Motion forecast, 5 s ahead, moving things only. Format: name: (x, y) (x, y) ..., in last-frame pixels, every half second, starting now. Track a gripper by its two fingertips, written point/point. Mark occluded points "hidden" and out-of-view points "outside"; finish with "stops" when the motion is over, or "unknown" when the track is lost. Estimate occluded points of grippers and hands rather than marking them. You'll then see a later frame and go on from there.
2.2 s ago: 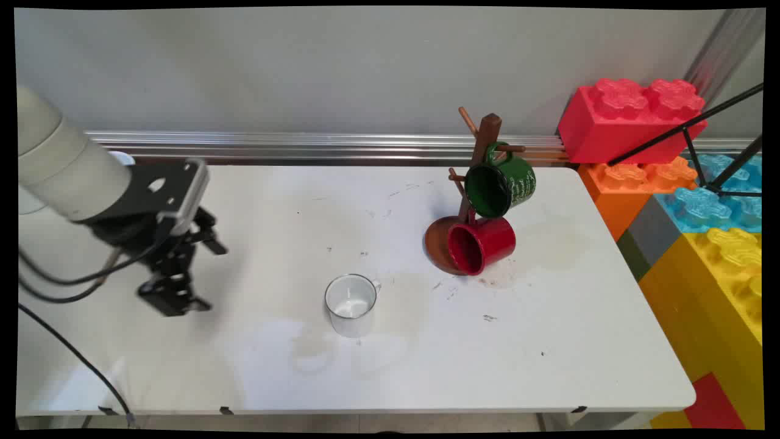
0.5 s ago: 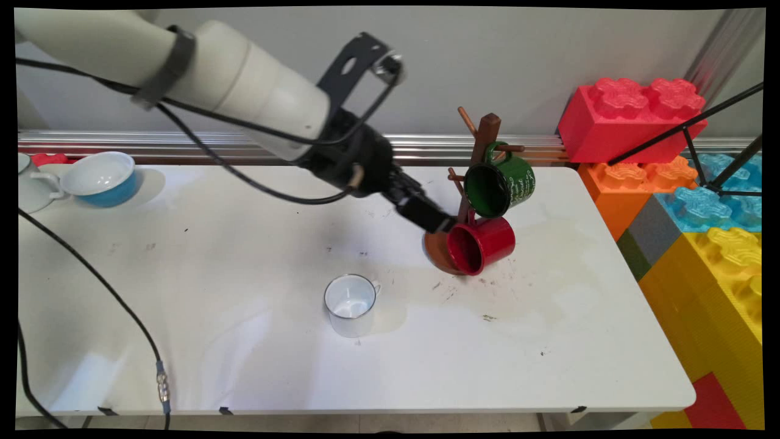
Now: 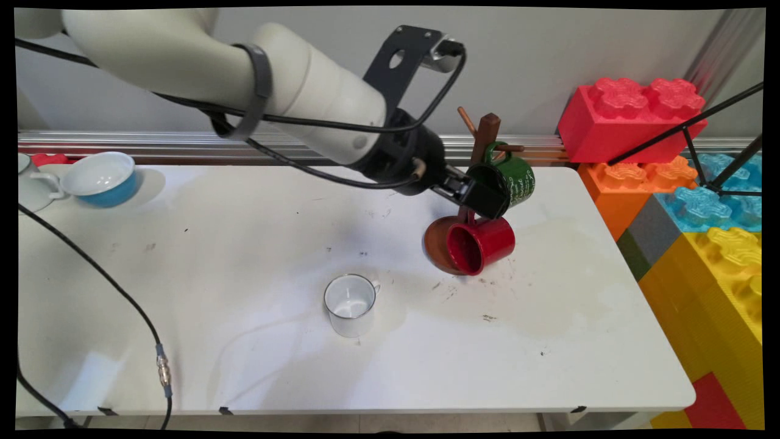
green mug with white pattern: (500, 184) (500, 184) (500, 184) (500, 184) (500, 184) (500, 184) (504, 180) (514, 176) (524, 178) (538, 188) (546, 197)
robot gripper: (498, 209)/(473, 187) (518, 202)/(492, 179) (531, 196)/(503, 173) (543, 191)/(513, 167) (548, 189)/(518, 164) (546, 188)/(517, 164) (531, 186)/(516, 170) (532, 184)/(518, 168) (541, 185)/(526, 169) (555, 194)/(539, 177) (564, 203)/(547, 185)

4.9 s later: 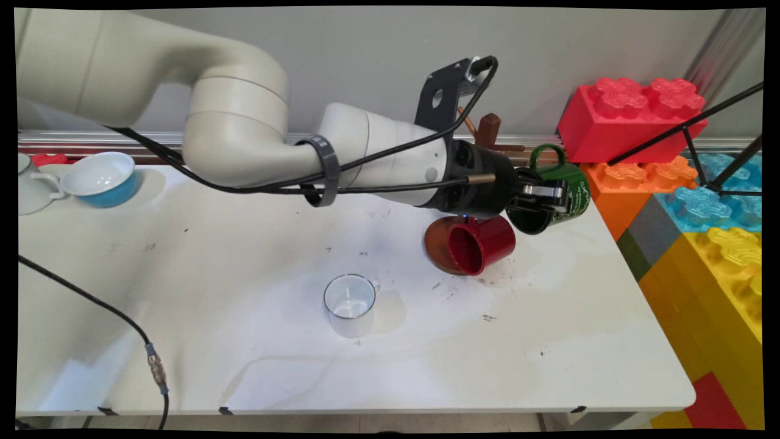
green mug with white pattern: (548, 195) (538, 202) (528, 208) (516, 215) (485, 228) (441, 227) (383, 212) (345, 211) (332, 215) (333, 224) (341, 234)
robot gripper: (565, 200)/(548, 183) (558, 210)/(541, 190) (551, 219)/(534, 198) (542, 229)/(526, 206) (513, 244)/(499, 218) (468, 246)/(456, 219) (404, 232)/(394, 208) (357, 233)/(352, 207) (340, 234)/(337, 210) (343, 242)/(339, 219) (349, 249)/(346, 226)

